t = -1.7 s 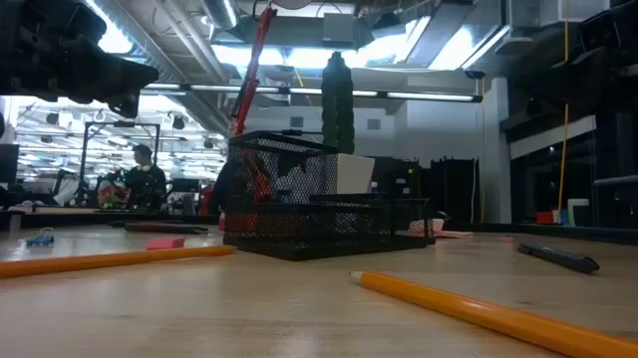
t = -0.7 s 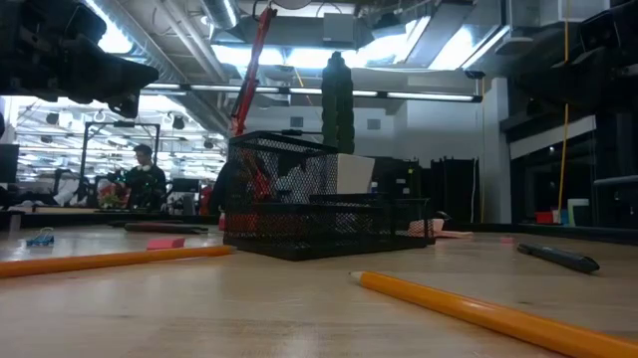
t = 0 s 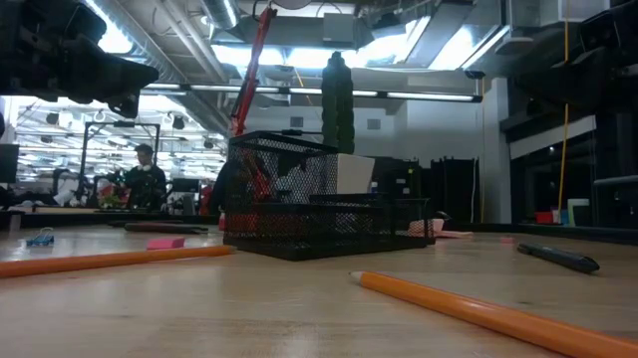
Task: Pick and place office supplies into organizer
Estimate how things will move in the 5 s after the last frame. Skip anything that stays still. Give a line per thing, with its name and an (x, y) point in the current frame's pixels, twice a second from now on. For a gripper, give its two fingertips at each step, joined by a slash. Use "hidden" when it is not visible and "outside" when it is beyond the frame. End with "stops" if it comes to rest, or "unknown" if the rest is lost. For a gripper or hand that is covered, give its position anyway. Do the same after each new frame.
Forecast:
robot's left gripper: (156, 76)/(155, 75) (156, 76)/(155, 75) (156, 76)/(155, 75) (156, 74)/(155, 73) (162, 79)/(161, 79) (160, 82)/(160, 81) (177, 85)/(176, 84) (204, 79)/(203, 78) (209, 99)/(209, 99) stops
robot's right gripper: (521, 80)/(517, 81) (521, 80)/(517, 81) (521, 80)/(517, 81) (521, 79)/(517, 81) (521, 74)/(517, 76) (509, 64)/(508, 64) (480, 89)/(480, 89) (447, 84)/(447, 84) (452, 137)/(453, 137) (439, 151)/(440, 152) (436, 167)/(444, 173)

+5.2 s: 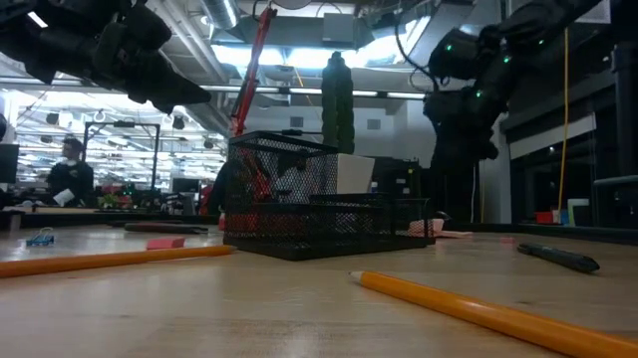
pink sticky note pad: (435, 230) (435, 230) (435, 230) (435, 230) (435, 230) (435, 230) (429, 231) (430, 231) (428, 229) (426, 228) (426, 208)
robot's right gripper: (433, 179)/(443, 185) (429, 198)/(444, 207) (429, 212)/(445, 220) (429, 214)/(444, 219) (425, 222)/(439, 227) (431, 224)/(442, 227) (426, 231)/(436, 234) (424, 228)/(434, 231) (426, 228)/(427, 228) (430, 229)/(430, 229) (437, 204)/(437, 204)

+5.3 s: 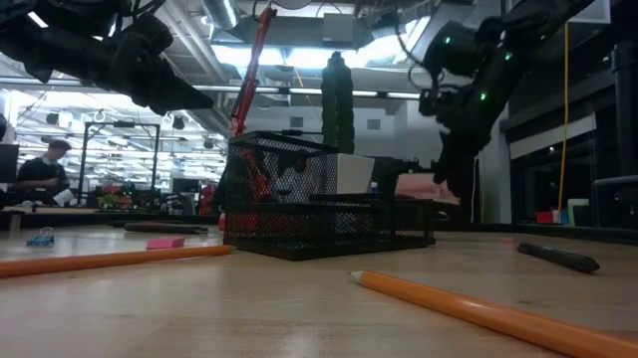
pink sticky note pad: (427, 188) (416, 159) (407, 133) (404, 122) (398, 138) (389, 177) (383, 198) (381, 209) (383, 219) (385, 225) (385, 228)
robot's right gripper: (437, 180)/(437, 180) (434, 154)/(434, 154) (427, 127)/(427, 127) (438, 107)/(438, 107) (427, 153)/(427, 153) (415, 171)/(415, 171) (409, 185)/(409, 185) (403, 207)/(403, 207) (405, 207)/(400, 205) (405, 207)/(389, 200) (377, 135)/(370, 133)

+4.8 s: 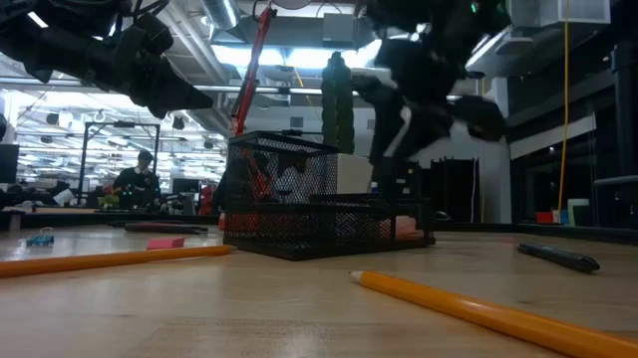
robot's left gripper: (212, 103)/(212, 102) (212, 101)/(212, 101) (208, 101)/(208, 100) (208, 107)/(208, 107) (201, 147)/(202, 147) (182, 166)/(182, 166) (174, 166)/(179, 167) (162, 191)/(170, 195) (159, 216)/(167, 219) (161, 225)/(169, 228) (161, 227)/(166, 228)
robot's right gripper: (384, 168)/(370, 161) (388, 138)/(388, 138) (388, 114)/(388, 114) (393, 123)/(392, 123) (392, 122)/(392, 122) (393, 132)/(393, 132) (396, 139)/(396, 139) stops

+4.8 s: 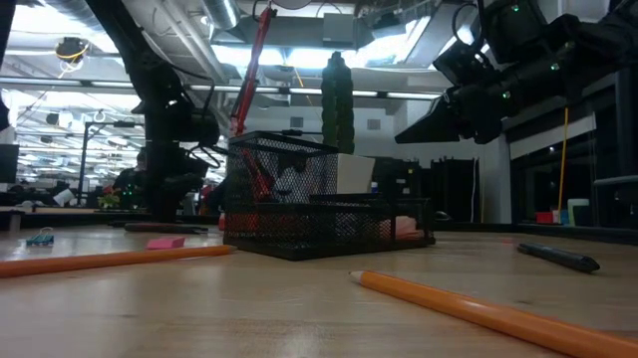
black pen: (155, 225) (155, 224) (161, 200) (179, 170) (211, 138) (242, 106) (264, 57) (286, 66) (306, 110) (311, 134) (308, 166)
robot's left gripper: (160, 226)/(167, 228) (163, 228)/(164, 228) (164, 210)/(165, 210) (195, 159)/(196, 159) (231, 121)/(231, 121) (256, 81)/(256, 80) (279, 31)/(279, 29) (294, 39)/(294, 37) (316, 98)/(317, 97) (319, 124)/(320, 123) (318, 129)/(320, 125)

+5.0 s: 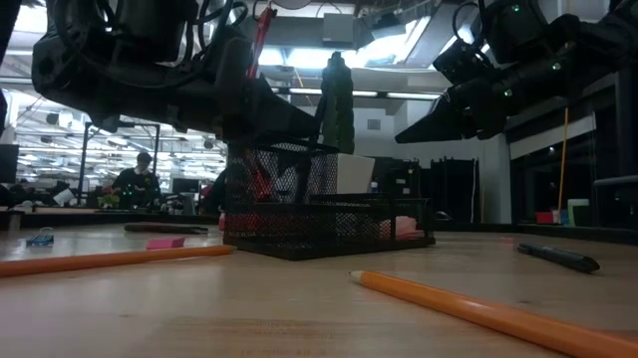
black pen: (308, 166) (290, 185) stops
robot's left gripper: (318, 129)/(320, 125) (315, 87)/(318, 80) (281, 81)/(281, 80) (271, 91)/(271, 91) (274, 109)/(274, 109) (263, 111)/(263, 111) (222, 80)/(222, 80) (216, 77)/(216, 77) stops
robot's right gripper: (397, 141)/(397, 141) (397, 141)/(397, 141) (397, 126)/(397, 126) (398, 128)/(398, 128) (432, 144)/(432, 144) (472, 123)/(472, 123) (575, 119)/(575, 119) outside outside outside outside

